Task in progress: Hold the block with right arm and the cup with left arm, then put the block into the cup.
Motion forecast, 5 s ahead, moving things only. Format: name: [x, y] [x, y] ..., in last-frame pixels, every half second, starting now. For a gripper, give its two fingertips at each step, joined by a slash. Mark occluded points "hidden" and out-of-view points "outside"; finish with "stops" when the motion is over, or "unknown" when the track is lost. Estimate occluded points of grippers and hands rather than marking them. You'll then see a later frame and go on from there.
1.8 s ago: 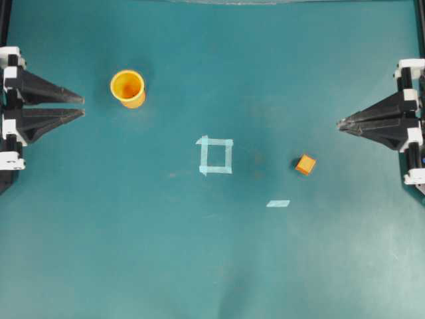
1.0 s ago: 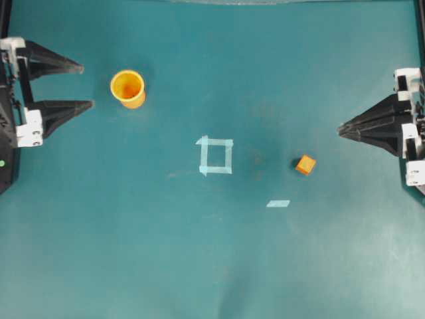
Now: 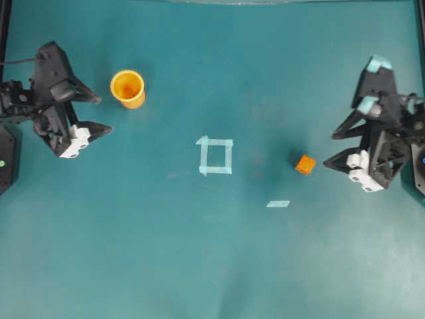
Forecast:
orange cup: [129, 88] [129, 88] [138, 88] [143, 88] [154, 115] [171, 124] [195, 135] [216, 151] [224, 158] [222, 158] [218, 159]
orange block: [305, 165] [305, 165] [305, 165] [305, 165] [305, 165] [305, 165] [305, 165] [305, 165] [305, 164] [282, 156] [249, 148]
robot's left gripper: [99, 99]/[112, 136] [108, 88]/[125, 122] [131, 82]/[148, 115] [147, 76]/[164, 109] [156, 104]/[167, 138] [168, 113]/[176, 144] [196, 127]/[201, 160] [223, 149]/[226, 184] [224, 149]/[227, 184] [223, 149]/[226, 184] [216, 150]/[217, 185]
robot's right gripper: [323, 170]/[334, 132] [310, 168]/[322, 128] [309, 168]/[321, 128] [309, 168]/[320, 128] [314, 168]/[327, 128] [302, 169]/[315, 130] [292, 173]/[309, 137] [293, 181]/[310, 146] [295, 184]/[310, 151] [277, 177]/[287, 151] [241, 165]/[248, 133]

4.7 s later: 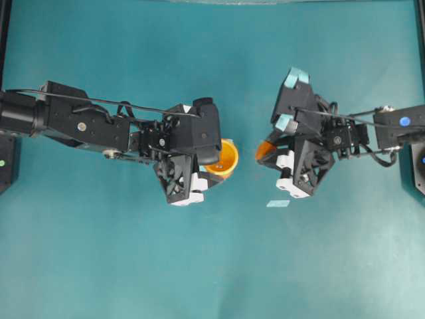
orange block: [266, 152] [239, 146] [227, 145] [220, 157] [218, 161] stops
robot's right gripper: [257, 171]/[266, 142] [229, 165]/[236, 134] [208, 166]/[214, 133] [207, 172]/[215, 128] [208, 171]/[216, 127] [211, 170]/[220, 127] stops

